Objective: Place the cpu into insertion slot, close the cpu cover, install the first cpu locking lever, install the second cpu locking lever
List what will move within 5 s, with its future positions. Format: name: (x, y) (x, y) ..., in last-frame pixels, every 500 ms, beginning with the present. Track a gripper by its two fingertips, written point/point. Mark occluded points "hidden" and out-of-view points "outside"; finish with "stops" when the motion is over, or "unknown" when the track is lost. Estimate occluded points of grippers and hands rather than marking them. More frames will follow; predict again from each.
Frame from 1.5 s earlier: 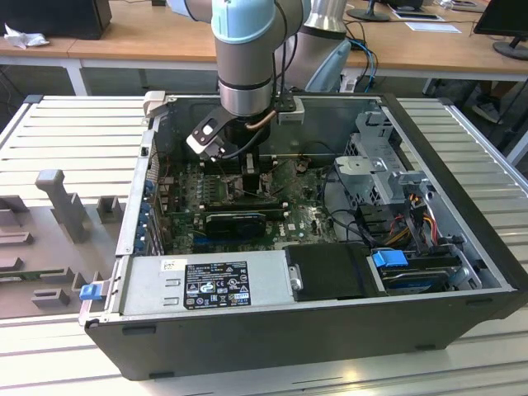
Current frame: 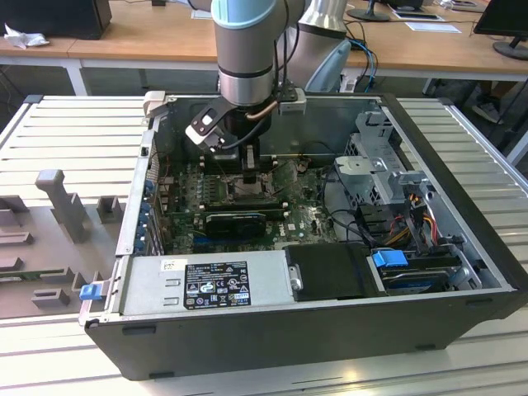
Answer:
gripper: (250, 183)/(250, 183) (250, 181)/(250, 181) (252, 180)/(252, 180) (253, 180)/(253, 179) (253, 180)/(253, 179) (253, 177)/(253, 177) (255, 176)/(255, 176) (256, 173)/(256, 173) (257, 171)/(257, 171) (260, 171)/(260, 171) (262, 171)/(262, 171)

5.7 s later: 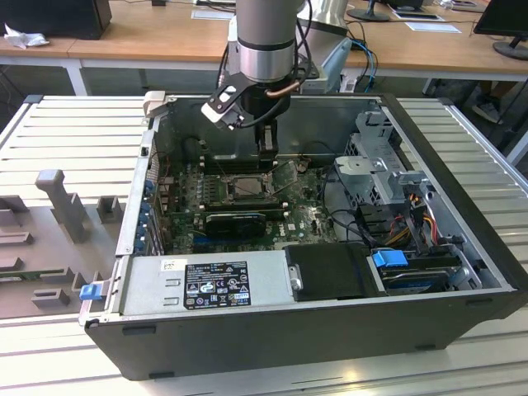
gripper: (264, 169)/(264, 168) (267, 168)/(267, 168) (272, 168)/(272, 168) (277, 168)/(277, 168) (284, 168)/(284, 168) (291, 168)/(291, 168) (296, 168)/(296, 168) (303, 168)/(303, 167) (306, 170)/(306, 170) (305, 174)/(305, 173) (298, 173)/(298, 173)

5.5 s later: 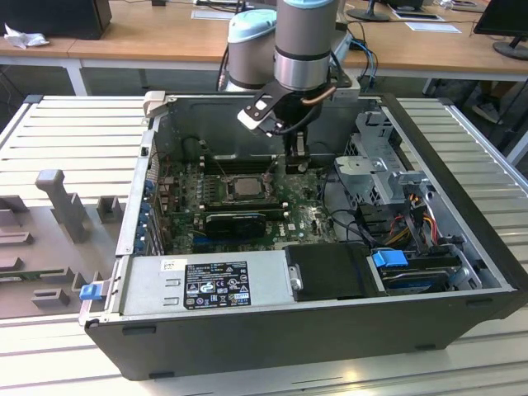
metal CPU socket cover: (270, 174) (264, 177) (258, 181) (252, 184) stops
gripper: (291, 174)/(291, 173) (279, 174)/(279, 174) (265, 175)/(265, 175) (257, 179)/(257, 178) (254, 180)/(254, 179) (252, 180)/(252, 179) (251, 180)/(251, 179) (251, 179)/(251, 179) (251, 179)/(251, 178) (251, 176)/(251, 176) (252, 174)/(252, 174)

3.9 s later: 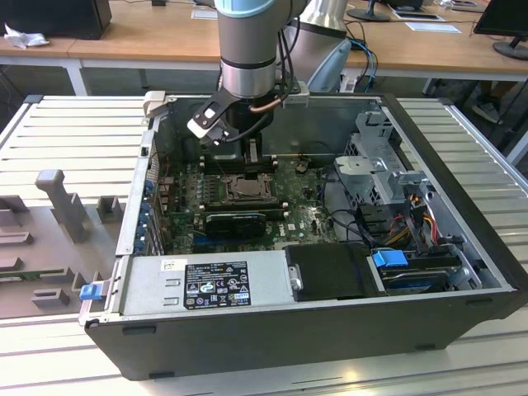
gripper: (251, 179)/(251, 179) (251, 176)/(251, 176) (252, 175)/(251, 174) (252, 172)/(252, 171) (252, 167)/(252, 167) (253, 156)/(253, 156) stops

